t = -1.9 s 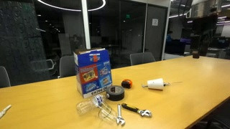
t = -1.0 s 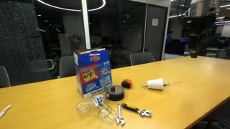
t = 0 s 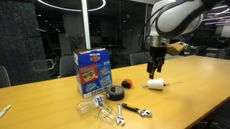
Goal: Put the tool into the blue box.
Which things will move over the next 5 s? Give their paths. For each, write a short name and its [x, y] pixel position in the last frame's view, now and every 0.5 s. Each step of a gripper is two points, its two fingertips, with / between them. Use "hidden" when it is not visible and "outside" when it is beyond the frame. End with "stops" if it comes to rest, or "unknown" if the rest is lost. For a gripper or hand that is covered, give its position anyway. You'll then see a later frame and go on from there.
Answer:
adjustable wrench with black and yellow handle: [137, 110] [137, 110] [137, 110] [137, 110] [137, 110] [137, 109] [138, 109] [139, 96] [141, 79] [136, 53] [124, 45]
gripper: [159, 72]/[152, 78] [146, 85]/[138, 88] [136, 95]/[128, 101] [134, 109]/[130, 119] [140, 107]/[139, 118] [139, 107]/[139, 116] [139, 109]/[139, 113] [143, 99]/[142, 101] [144, 79]/[142, 81] [139, 54]/[136, 55] [127, 45]/[124, 46]

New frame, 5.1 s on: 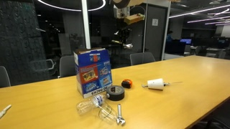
adjustable wrench with black and yellow handle: [123, 44] [112, 46] [107, 46] [103, 44] [100, 43] [99, 47] [97, 55] hidden hidden hidden hidden
gripper: [125, 45]/[123, 46] [115, 47]/[112, 48] [109, 47]/[107, 48] [106, 45]/[103, 46] [103, 43]/[100, 44] [102, 47]/[99, 49] [105, 49]/[98, 54] [108, 48]/[100, 54] [120, 36]/[112, 41] [141, 11]/[129, 16] [153, 5]/[139, 8]

